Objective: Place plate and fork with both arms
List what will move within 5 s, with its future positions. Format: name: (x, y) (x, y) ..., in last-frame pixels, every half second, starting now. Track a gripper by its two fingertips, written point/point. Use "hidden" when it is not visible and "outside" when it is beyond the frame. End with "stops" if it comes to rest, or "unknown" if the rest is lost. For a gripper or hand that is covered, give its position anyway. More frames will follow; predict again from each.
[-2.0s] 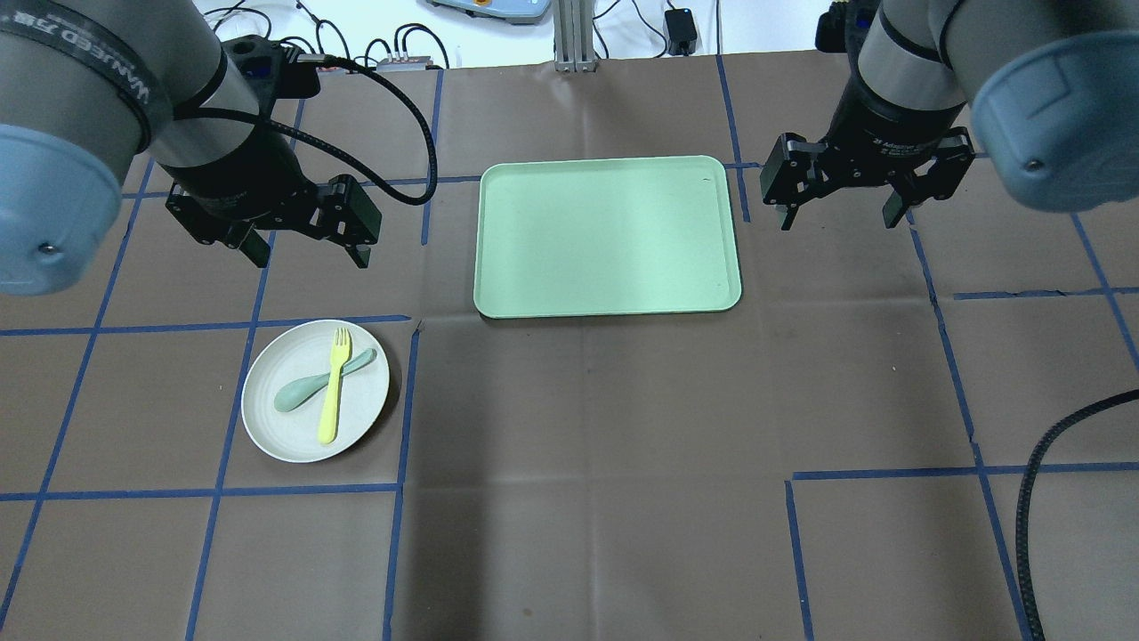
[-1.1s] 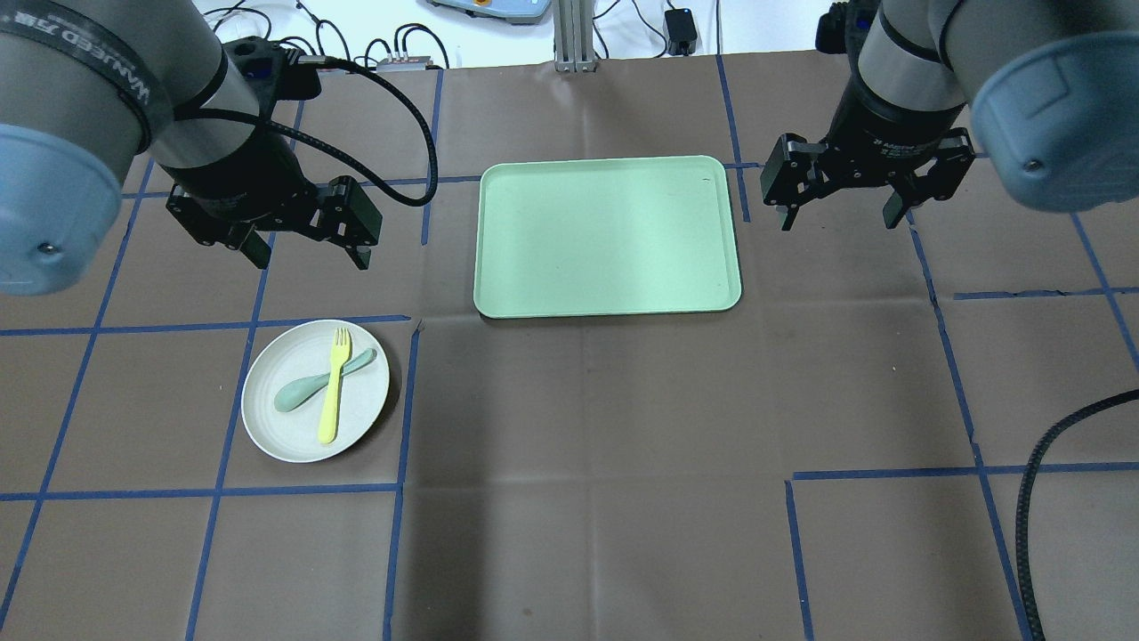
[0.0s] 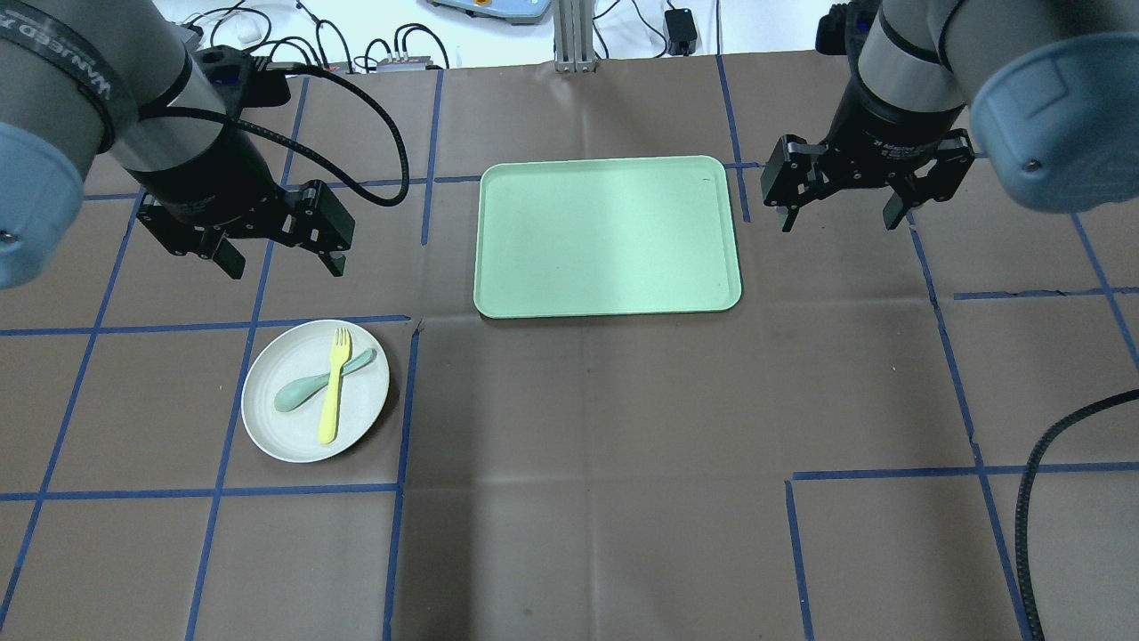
white round plate: (315, 390) (315, 390) (315, 390) (315, 390) (315, 390) (315, 390) (315, 389) (319, 385) (331, 365) (358, 335) (416, 284)
yellow plastic fork: (335, 385) (335, 385) (335, 385) (335, 385) (335, 385) (335, 385) (335, 384) (338, 378) (351, 358) (375, 328) (433, 278)
grey-green spoon: (322, 381) (322, 381) (322, 381) (322, 381) (322, 381) (322, 381) (323, 380) (325, 375) (336, 356) (361, 326) (418, 276)
robot's left gripper: (246, 275)/(337, 271) (192, 299)/(275, 298) (159, 352)/(228, 352) (214, 370)/(270, 368) (229, 372)/(280, 370) (230, 376)/(274, 373) (245, 386)/(275, 385) (259, 386)/(263, 386) (267, 367)/(270, 367) (294, 344)/(296, 343) (347, 293)/(350, 292)

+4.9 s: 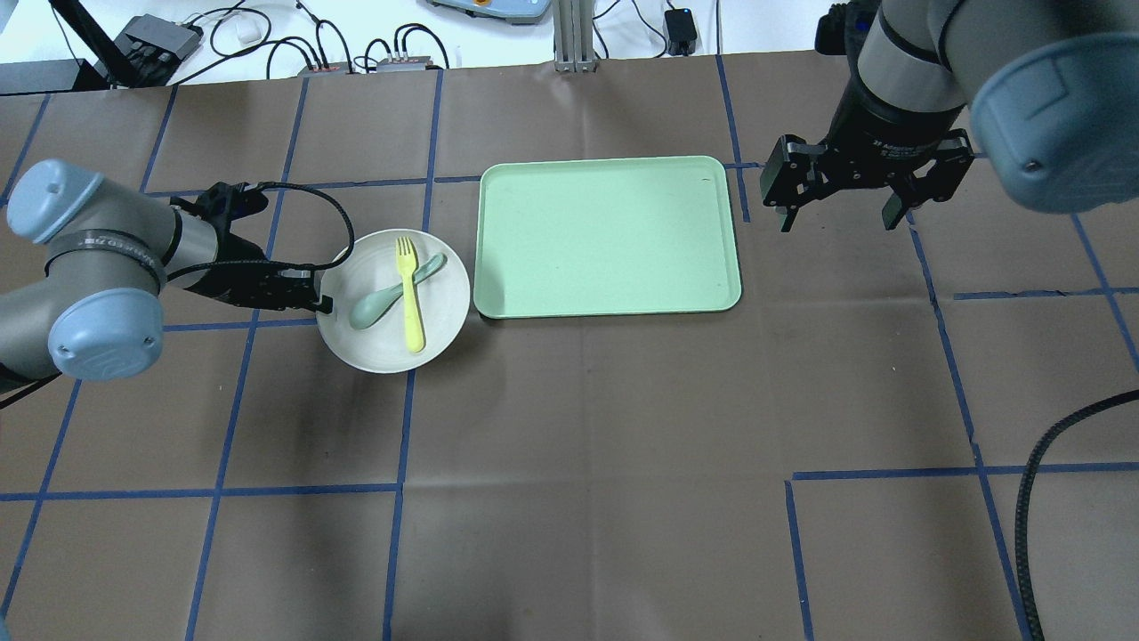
white round plate: (393, 301) (474, 243) (547, 216) (582, 212) (593, 216) stops
yellow plastic fork: (411, 294) (489, 238) (560, 212) (594, 209) (603, 212) stops
grey-green spoon: (395, 292) (476, 238) (548, 212) (581, 208) (590, 211) stops
robot's left gripper: (329, 309)/(331, 308) (405, 249)/(407, 249) (489, 215)/(491, 215) (518, 220)/(520, 219) (529, 220)/(532, 219) (512, 218)/(545, 210) (433, 193)/(496, 183) (321, 216)/(405, 216) (275, 299)/(368, 305) (283, 291)/(375, 294) (279, 272)/(373, 270)
robot's right gripper: (788, 223)/(883, 222) (788, 223)/(883, 221) (788, 223)/(883, 221) (788, 223)/(883, 221) (788, 223)/(883, 221) (788, 224)/(883, 222) (788, 223)/(883, 222) (787, 222)/(882, 220) (786, 210)/(881, 208) (759, 183)/(850, 180) (647, 171)/(727, 164)

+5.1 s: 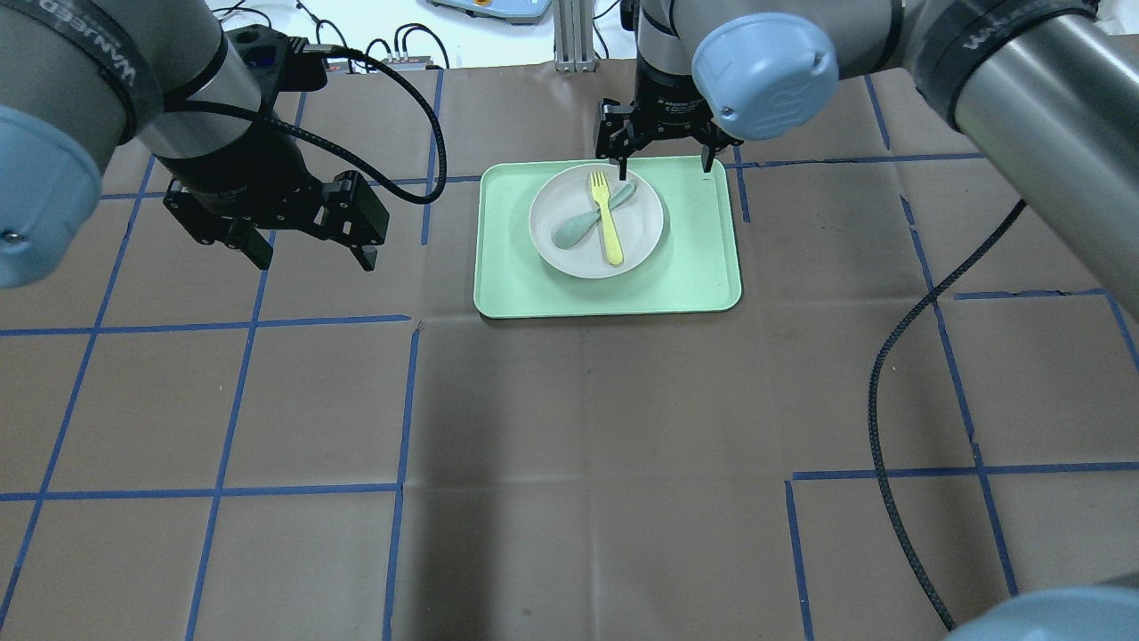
robot's right gripper: (628, 174)/(704, 167) (604, 191)/(672, 184) (602, 202)/(661, 197) (612, 212)/(648, 210) (613, 219)/(640, 218) (602, 226)/(629, 225) (603, 228)/(630, 227) (605, 233)/(631, 231) (608, 233)/(628, 232) (611, 229)/(623, 228) (606, 212)/(619, 212)

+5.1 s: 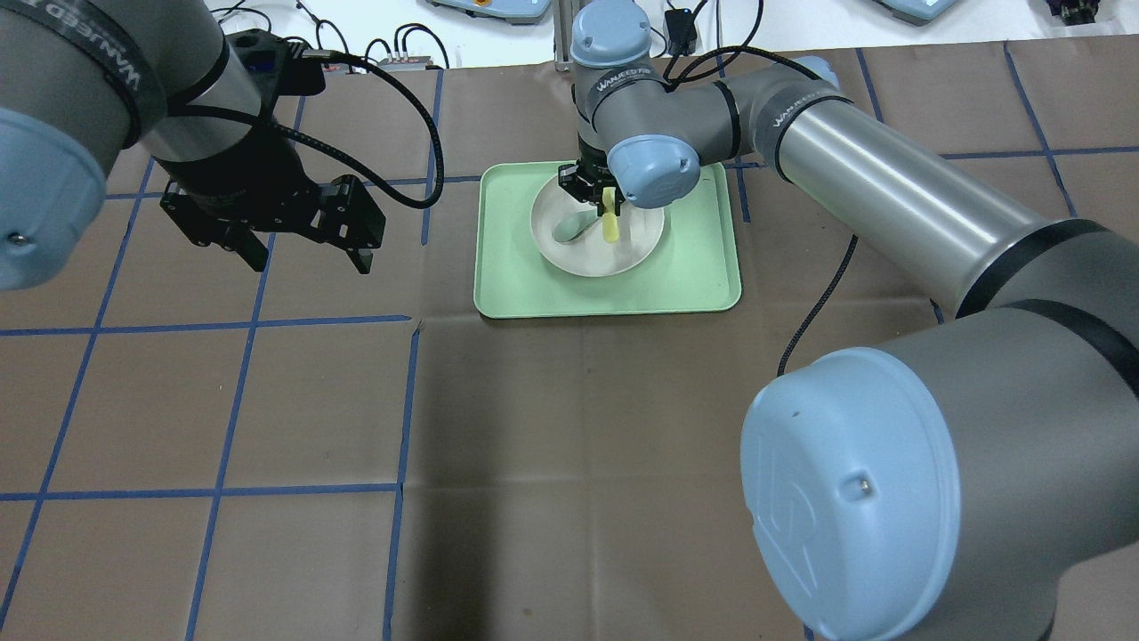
yellow plastic fork: (609, 196) (634, 197) (677, 208) (699, 224) stops
robot's right gripper: (606, 210)/(619, 209) (619, 207)/(633, 207) (676, 223)/(690, 223) (699, 238)/(713, 238) (694, 240)/(707, 240) (686, 226)/(728, 225) (691, 196)/(758, 194) (754, 180)/(835, 174) (790, 191)/(885, 184) (792, 219)/(887, 213) (792, 219)/(888, 213)

